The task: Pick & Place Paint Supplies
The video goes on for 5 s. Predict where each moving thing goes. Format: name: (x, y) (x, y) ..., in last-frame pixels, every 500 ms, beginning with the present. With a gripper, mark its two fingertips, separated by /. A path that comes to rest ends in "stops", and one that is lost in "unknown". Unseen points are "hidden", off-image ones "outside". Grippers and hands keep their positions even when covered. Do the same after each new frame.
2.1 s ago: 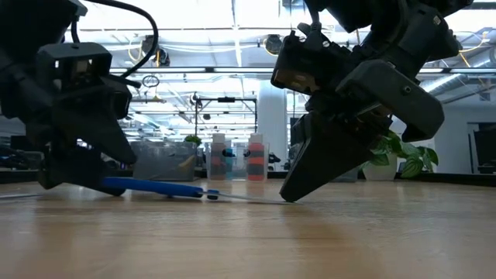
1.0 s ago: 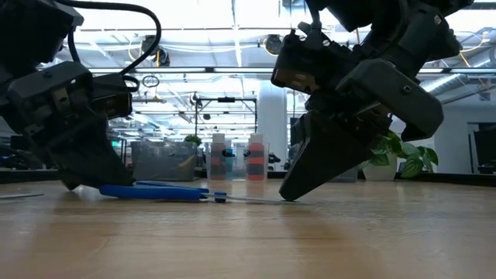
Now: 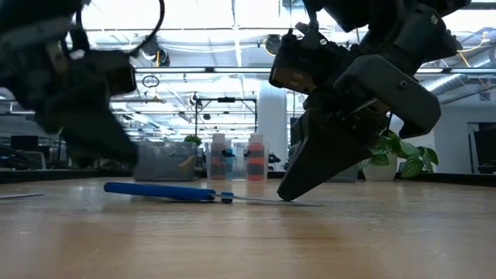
blue-handled scissors: (194, 193) (201, 192) (201, 192) (201, 193) (203, 194) (189, 195) (188, 196) (194, 198) (194, 197) (187, 196) (180, 195)
robot's left gripper: (139, 165)/(137, 156) (154, 106)/(146, 92) (185, 136)/(162, 138) (180, 188)/(158, 199) (149, 225)/(138, 229) (150, 212)/(140, 214) (162, 149)/(161, 148) (176, 143)/(175, 142) (195, 129)/(195, 128) (187, 130)/(187, 129) (153, 126)/(151, 124)
robot's right gripper: (289, 225)/(289, 225) (289, 225)/(289, 225) (288, 224)/(288, 224) (287, 224)/(287, 224) (287, 223)/(287, 223) (276, 212)/(276, 212) (283, 197)/(283, 197) (257, 166)/(257, 166) (244, 220)/(244, 220) (269, 237)/(269, 237) (270, 190)/(270, 190)

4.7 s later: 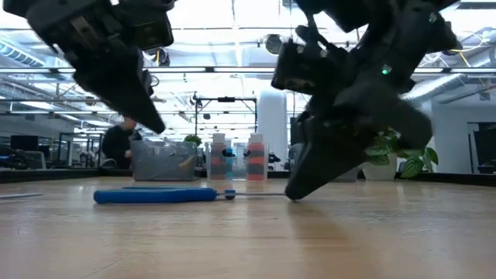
blue-handled scissors: (182, 195) (179, 195) (176, 194) (182, 194) (188, 195) (188, 194) (188, 192) (188, 191) (186, 188) (184, 192) (192, 192)
robot's left gripper: (170, 130)/(169, 129) (136, 121)/(135, 119) (132, 119)/(130, 117) (128, 113)/(127, 110) (134, 155)/(93, 115) (210, 146)/(191, 170) (223, 180)/(204, 218) (198, 178)/(185, 212) (182, 187)/(169, 219) (179, 225)/(170, 246) (176, 245)/(171, 256)
robot's right gripper: (284, 210)/(284, 210) (233, 165)/(233, 165) (225, 192)/(225, 192) (238, 205)/(238, 205) (241, 208)/(241, 208) (237, 205)/(237, 205) stops

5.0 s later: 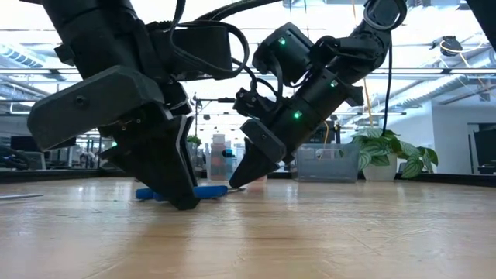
blue-handled scissors: (192, 192) (184, 159) (176, 117) (168, 60) (165, 98) (167, 140) (168, 149) (169, 159) (169, 164) stops
robot's left gripper: (176, 245)/(171, 256) (175, 244)/(174, 248) (138, 144)/(136, 145) (143, 66)/(142, 66) (161, 104)/(161, 104) (161, 144)/(162, 143) (166, 154)/(168, 152) (164, 153)/(169, 149) (160, 113)/(165, 104) (69, 99)/(67, 79) outside
robot's right gripper: (237, 205)/(237, 205) (237, 205)/(237, 205) (244, 129)/(244, 129) (291, 98)/(291, 98) stops

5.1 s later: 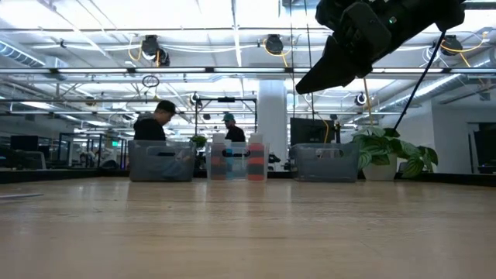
green-handled scissors: (15, 196) (36, 200) (67, 202) (94, 206) (102, 206) (105, 206) (111, 205) (114, 205) (115, 205) (116, 201) (118, 168)
robot's left gripper: outside outside outside (22, 261)/(21, 261) (32, 259)/(29, 260) (37, 258)/(36, 258) (68, 248)/(66, 248) (70, 247)/(68, 248) (69, 248)/(69, 248) (74, 246)/(71, 247) (108, 90)/(105, 86)
robot's right gripper: (293, 100)/(293, 100) (293, 100)/(293, 100) (275, 112)/(275, 112) (240, 181)/(244, 193) (235, 195)/(244, 212) (231, 193)/(239, 209) (228, 172)/(227, 190) (235, 201)/(230, 194) (258, 226)/(251, 216) (265, 231)/(264, 230) (242, 193)/(242, 192)

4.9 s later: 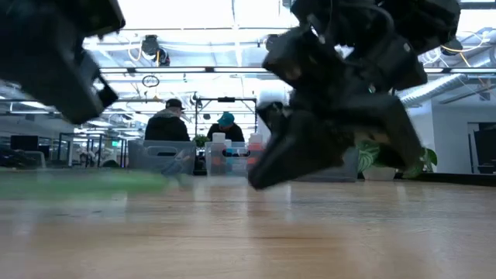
green-handled scissors: (116, 184) (124, 101) (163, 65) (170, 62) (163, 63) (153, 77) (143, 90) (146, 122) (151, 159) (152, 162) (153, 164)
robot's left gripper: (97, 124)/(96, 122) (133, 34)/(128, 24) (176, 65)/(176, 7) (165, 81)/(166, 14) (170, 75)/(170, 70) (176, 50)/(177, 48) (141, 85)/(143, 85) (140, 133)/(142, 134) (146, 142)/(156, 145) (161, 125)/(175, 125) (129, 31)/(126, 9)
robot's right gripper: (247, 201)/(247, 201) (250, 140)/(250, 139) (270, 99)/(269, 98) (269, 95)/(269, 94) (266, 90)/(266, 90) (262, 82)/(260, 75) (260, 79)/(260, 72) (259, 80)/(259, 74) (259, 80)/(259, 74) (267, 71)/(267, 67) outside

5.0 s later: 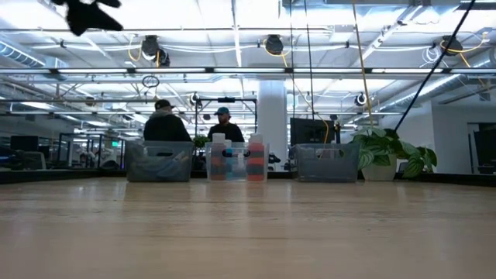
robot's left gripper: (129, 31)/(126, 9) (121, 63)/(113, 42) (111, 42)/(91, 16) (105, 59)/(97, 41) (95, 44)/(66, 19) (106, 49)/(78, 26) (109, 54)/(79, 33) (110, 62)/(81, 45) (111, 57)/(82, 40) stops
robot's right gripper: outside (419, 22)/(406, 33) (428, 42)/(414, 52) (430, 37)/(417, 48) (442, 28)/(425, 39) (441, 31)/(424, 41) (436, 56)/(420, 64) (436, 73)/(420, 78) stops

